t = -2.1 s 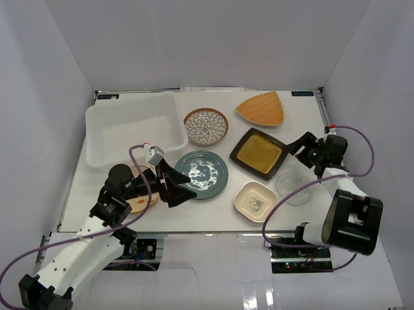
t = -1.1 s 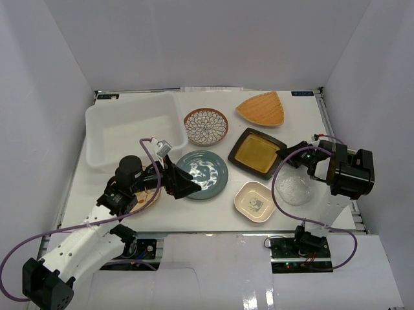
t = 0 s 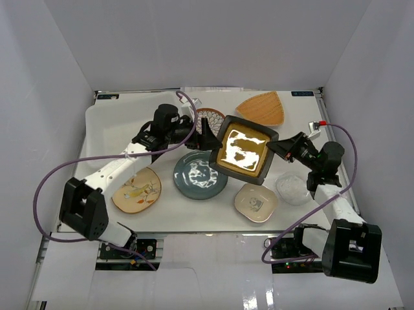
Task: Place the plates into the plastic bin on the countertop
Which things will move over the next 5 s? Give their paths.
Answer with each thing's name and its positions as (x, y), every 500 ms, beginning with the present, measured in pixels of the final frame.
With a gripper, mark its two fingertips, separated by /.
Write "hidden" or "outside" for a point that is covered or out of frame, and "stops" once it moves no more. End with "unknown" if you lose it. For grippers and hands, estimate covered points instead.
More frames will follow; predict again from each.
black and amber square plate: (244, 150) (217, 136) (187, 115) (145, 118) (147, 136) stops
teal round plate: (201, 175) (201, 175) (201, 175) (201, 175) (201, 175) (200, 176) (204, 176) (212, 171) (214, 169) (204, 156) (164, 136)
robot's left gripper: (209, 143)/(222, 145) (216, 148)/(217, 148) (170, 115)/(171, 115) (131, 123)/(132, 123) (125, 136)/(134, 127) (122, 131)/(135, 118) (163, 156)/(177, 151) (175, 180)/(187, 175) (191, 171)/(191, 171) (194, 143)/(194, 143) (129, 113)/(129, 113)
robot's right gripper: (267, 143)/(267, 143) (257, 144)/(257, 146) (256, 143)/(262, 147) (232, 152)/(241, 152) (219, 162)/(230, 163) (217, 166)/(222, 168) (226, 168)/(226, 168) (234, 164)/(234, 164) (237, 162)/(237, 162) (242, 154)/(246, 158) (244, 149)/(253, 153)

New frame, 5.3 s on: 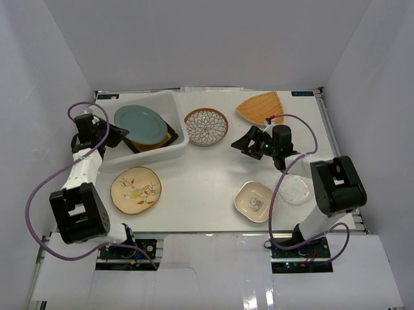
teal round plate: (140, 125) (140, 136) stops
brown-rimmed flower pattern plate: (206, 127) (206, 127) (207, 128) (229, 137) (227, 142) (213, 133) (158, 123) (143, 132) stops
beige bird pattern plate: (136, 189) (136, 189) (136, 189) (136, 189) (136, 189) (136, 189) (136, 189) (136, 189) (136, 189) (143, 192) (189, 170)
robot's left gripper: (127, 131)/(127, 131) (123, 146)/(132, 131) (121, 142)/(135, 128) (161, 140)/(176, 133) (203, 147)/(209, 146) (198, 142)/(198, 142) (129, 122)/(129, 122) (128, 145)/(130, 143) (118, 140)/(131, 125) (130, 135)/(146, 124) (153, 153)/(168, 150)
robot's right gripper: (232, 144)/(241, 150) (221, 133)/(229, 139) (222, 132)/(224, 133) (249, 140)/(249, 140) (247, 141)/(247, 141) (240, 142)/(251, 144) (227, 163)/(237, 164) (188, 187)/(198, 185) (160, 192)/(169, 193) (159, 190)/(159, 190) (214, 175)/(214, 175)

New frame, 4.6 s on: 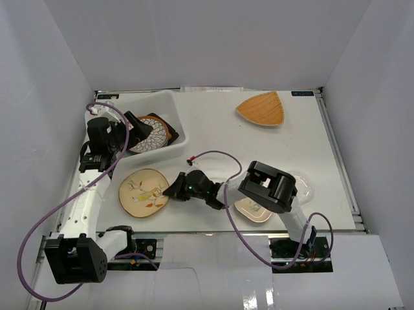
beige bird pattern plate: (144, 192) (198, 166) (199, 170) (189, 153) (152, 116) (144, 127) (142, 134) stops
orange woven triangular plate: (263, 109) (263, 109) (263, 109) (263, 109) (263, 109) (263, 109) (263, 109) (261, 110) (198, 100) (145, 122) (147, 128)
robot's left gripper: (135, 136)/(151, 127) (155, 157)/(170, 153) (177, 169)/(179, 168) (180, 156)/(180, 156) (134, 121)/(134, 121) (128, 139)/(128, 139) (119, 141)/(131, 126) (160, 134)/(176, 129) (169, 128)/(182, 138) (166, 135)/(180, 143) (165, 140)/(180, 143)
robot's right gripper: (164, 192)/(165, 192) (218, 169)/(218, 169) (219, 170)/(219, 170) (221, 162)/(228, 165) (233, 154)/(241, 156) (262, 131)/(269, 136) (277, 119)/(286, 130) (277, 121)/(278, 122) (231, 106)/(231, 106) (162, 128)/(163, 128) (160, 122)/(171, 124)

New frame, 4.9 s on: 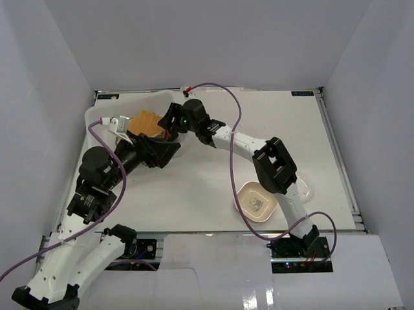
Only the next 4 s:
cream square panda dish: (256, 201) (256, 201) (256, 201) (256, 201) (249, 180) (169, 100) (148, 128) stops
clear glass plate: (295, 188) (295, 188) (295, 188) (295, 188) (290, 181) (261, 152) (183, 123) (164, 124) (150, 124)
robot's left gripper: (164, 138)/(180, 142) (181, 151)/(195, 150) (214, 195)/(231, 198) (229, 195)/(243, 200) (232, 189)/(232, 189) (155, 110)/(155, 110) (125, 141)/(140, 132) (110, 115)/(129, 104) (142, 121)/(158, 116)
robot's right gripper: (158, 123)/(168, 125) (210, 114)/(217, 115) (315, 163)/(322, 171) (316, 184)/(326, 200) (305, 191)/(306, 191) (279, 156)/(279, 156) (202, 116)/(202, 116) (165, 109)/(165, 109) (156, 111)/(172, 111)

